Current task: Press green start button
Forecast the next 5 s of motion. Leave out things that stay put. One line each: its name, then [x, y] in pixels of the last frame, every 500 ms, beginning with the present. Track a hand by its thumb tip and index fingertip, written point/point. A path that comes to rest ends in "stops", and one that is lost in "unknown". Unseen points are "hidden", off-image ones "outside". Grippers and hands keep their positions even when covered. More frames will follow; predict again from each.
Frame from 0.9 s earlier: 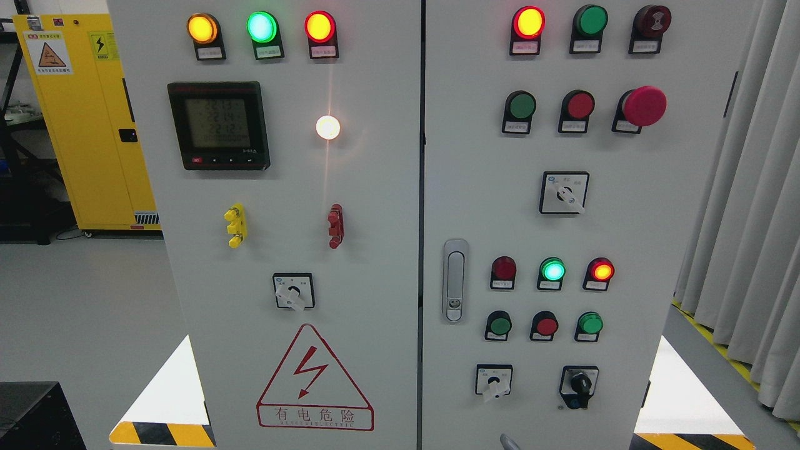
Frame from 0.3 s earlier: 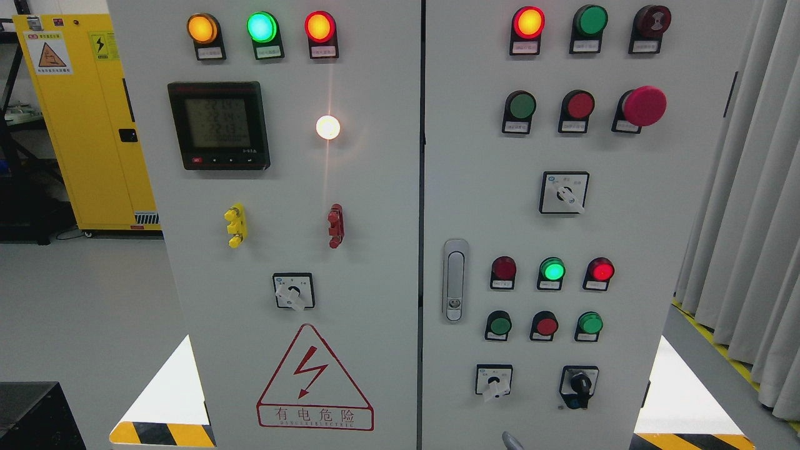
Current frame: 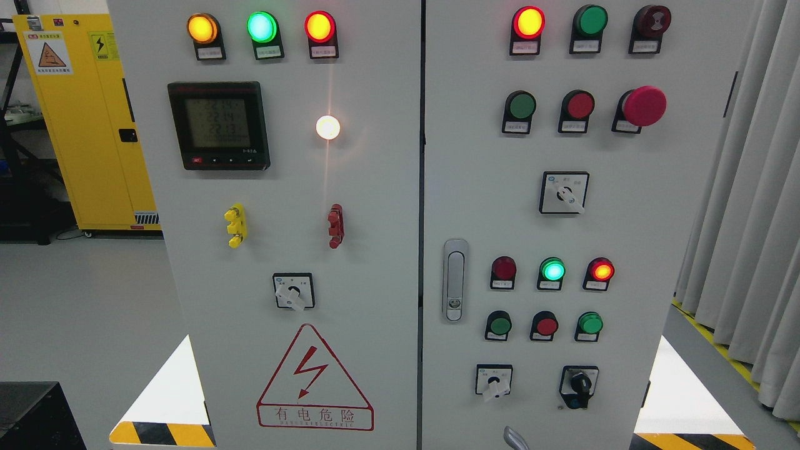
robot hand: [496, 449]/[506, 427] [494, 449]/[504, 413] [492, 441]/[503, 378] [502, 405]/[507, 342] [507, 388]/[507, 329] [506, 385]/[506, 329] [506, 384]/[505, 327] [505, 382]/[504, 326] [506, 382]/[506, 326] [507, 384]/[512, 326] [508, 386]/[518, 325]

